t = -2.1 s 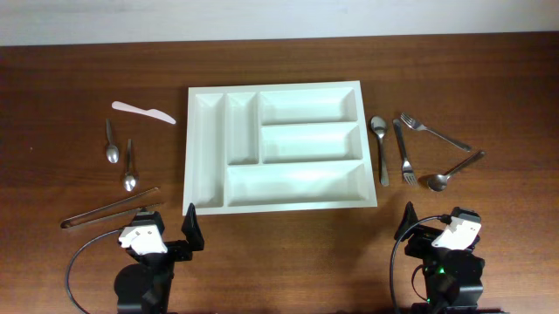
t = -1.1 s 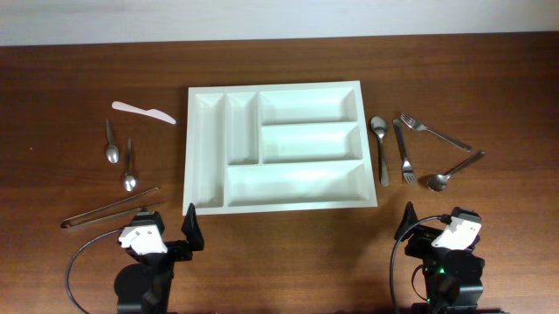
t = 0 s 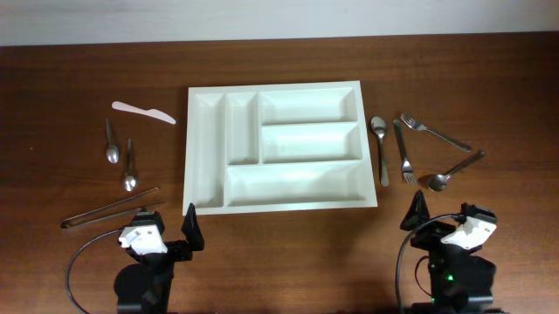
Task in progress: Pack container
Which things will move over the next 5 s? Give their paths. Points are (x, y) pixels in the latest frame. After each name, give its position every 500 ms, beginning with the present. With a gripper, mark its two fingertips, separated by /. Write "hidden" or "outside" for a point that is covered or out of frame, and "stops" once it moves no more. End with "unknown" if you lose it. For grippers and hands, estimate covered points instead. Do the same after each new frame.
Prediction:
large metal spoon: (381, 148) (381, 148) (381, 148) (381, 148) (381, 148) (381, 148) (381, 148) (381, 148) (384, 149) (389, 143) (392, 129)
robot's right gripper: (418, 191)/(462, 204) (420, 160)/(472, 172) (386, 127)/(431, 128) (392, 130)/(429, 129) (384, 138)/(417, 138) (374, 143)/(404, 142) (368, 140)/(397, 138) (370, 144)/(394, 143) (379, 143)/(391, 142) (385, 142)/(386, 142) (388, 131)/(388, 131)

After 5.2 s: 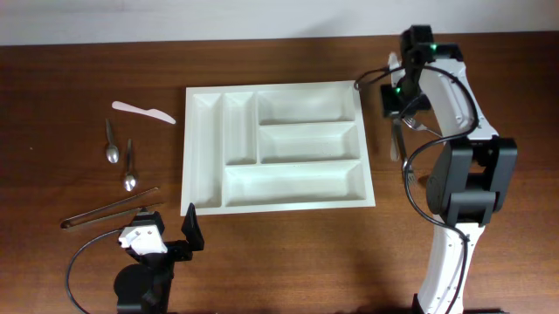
large metal spoon: (393, 123) (381, 91) (316, 99) (309, 109) (305, 114) stops
robot's right gripper: (391, 113)/(391, 113) (374, 80)/(374, 80) (307, 91)/(307, 91) (296, 109)/(296, 109) (300, 102)/(300, 102) (299, 101)/(320, 70) (362, 86)/(396, 75) (409, 106)/(443, 110) (402, 141)/(434, 144) (400, 161)/(428, 164) (399, 152)/(418, 153)

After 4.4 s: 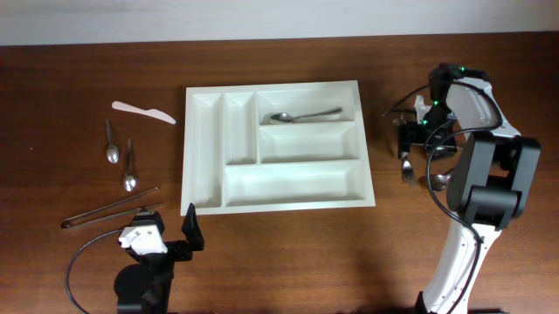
metal fork: (404, 152) (404, 152) (404, 152) (404, 151) (405, 151) (407, 133) (406, 123) (368, 112) (339, 121) (314, 135) (310, 141)
robot's right gripper: (400, 158)/(429, 160) (401, 155)/(422, 156) (396, 150)/(410, 150) (402, 154)/(405, 154) (403, 154)/(404, 154) (405, 137)/(405, 137) (406, 121)/(407, 121) (361, 107)/(361, 107) (320, 128)/(320, 128) (313, 135)/(313, 133) (308, 132)/(310, 113)

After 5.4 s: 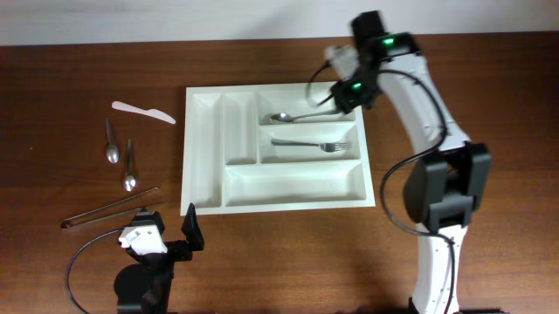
metal fork: hidden (440, 131) (440, 131) (440, 131) (440, 131) (440, 131) (438, 133) (433, 138) (433, 138) (436, 134) (438, 118)
robot's right gripper: (340, 105)/(361, 94) (399, 87)/(427, 104) (441, 98)/(442, 131) (436, 106)/(430, 135) (454, 115)/(446, 142) (453, 123)/(446, 147) (440, 133)/(437, 157) (432, 131)/(431, 151) (431, 134)/(432, 144) (432, 138)/(432, 138) (429, 125)/(429, 125)

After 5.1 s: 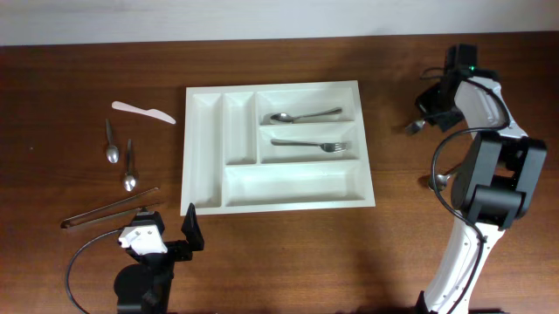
metal fork: (438, 114) (428, 74) (387, 79) (360, 98) (342, 119) (323, 138) (305, 141) (301, 143) stops
robot's right gripper: (428, 116)/(428, 116) (416, 79)/(416, 79) (384, 84)/(384, 84) (356, 104)/(356, 104) (336, 129)/(336, 130) (320, 131)/(320, 132) (305, 132)/(307, 137) (317, 123)/(328, 142) (400, 122)/(410, 143) (419, 131)/(426, 153) (433, 137)/(451, 153)

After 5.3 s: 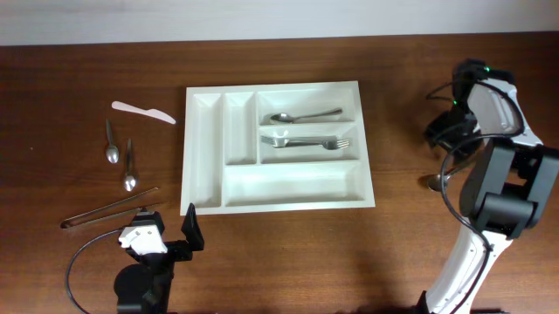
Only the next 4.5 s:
robot's right gripper: (434, 149)/(454, 164) (429, 154)/(448, 170) (428, 158)/(446, 172) (436, 139)/(457, 154) (444, 151)/(464, 167) (449, 164)/(466, 179) (446, 166)/(458, 177) (450, 170)/(454, 174) stops

